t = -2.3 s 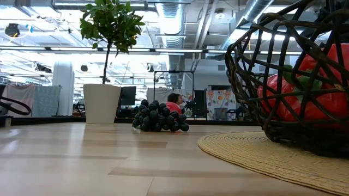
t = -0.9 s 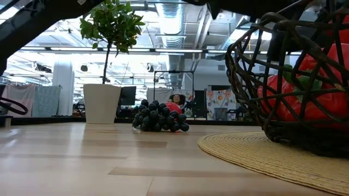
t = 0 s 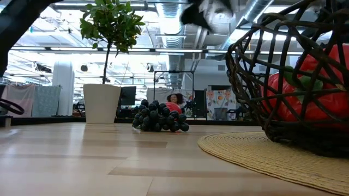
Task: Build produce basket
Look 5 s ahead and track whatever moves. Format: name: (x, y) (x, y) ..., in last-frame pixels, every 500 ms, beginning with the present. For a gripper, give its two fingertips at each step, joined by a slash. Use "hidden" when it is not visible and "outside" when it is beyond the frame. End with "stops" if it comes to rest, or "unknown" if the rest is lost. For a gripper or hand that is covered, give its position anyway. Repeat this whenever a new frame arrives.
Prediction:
robot's left gripper: (216, 33)/(235, 16) (175, 75)/(192, 75) (164, 99)/(182, 101) (156, 113)/(175, 116) (161, 115)/(175, 116) (199, 77)/(215, 67) outside outside outside outside outside

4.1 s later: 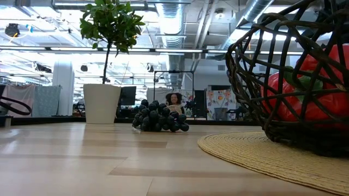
robot's left gripper: outside outside outside outside outside outside outside (348, 5)/outside (338, 15)/outside (335, 18)/outside (333, 19)/outside

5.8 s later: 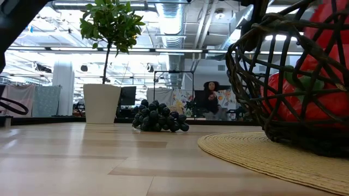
red apple: (330, 28) (348, 39) stops
green avocado: hidden hidden hidden hidden hidden hidden hidden hidden (186, 82) (213, 14) hidden
robot's left gripper: (325, 24)/outside outside outside (169, 22)/outside (159, 74)/(164, 71) (163, 92)/(173, 94) (151, 110)/(161, 113) (149, 116)/(156, 119) (172, 96)/(181, 95) (206, 23)/(217, 11) outside

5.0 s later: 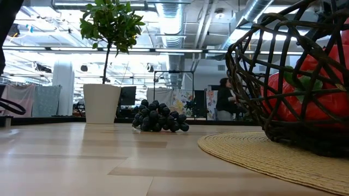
green avocado: hidden hidden hidden hidden hidden hidden hidden (312, 23) (278, 52) stops
robot's left gripper: outside outside outside outside outside outside outside outside (304, 29)/outside (201, 40)/(214, 29) (175, 80)/(187, 80)

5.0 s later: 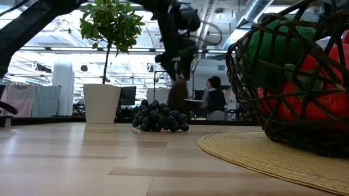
small red fruit: hidden hidden hidden hidden hidden (209, 54) hidden hidden hidden hidden (331, 45)
robot's left gripper: (175, 80)/(187, 80) (164, 96)/(175, 98) (159, 109)/(170, 111) (155, 113)/(165, 115) (158, 113)/(166, 114) (190, 77)/(199, 71) outside outside outside outside (284, 58)/(310, 36)

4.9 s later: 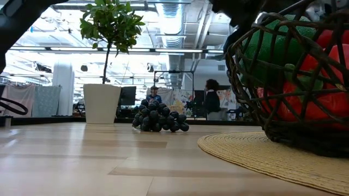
bunch of dark grapes: (159, 117) (159, 117) (159, 117) (159, 117) (159, 117) (162, 114) (185, 71) (219, 14) hidden hidden hidden
robot's left gripper: (291, 53)/(315, 31) (252, 59)/(280, 36) (184, 70)/(191, 66) (169, 100)/(168, 101) (159, 121)/(155, 126) (159, 123)/(158, 125) (183, 87)/(185, 87) (229, 6)/outside outside outside outside

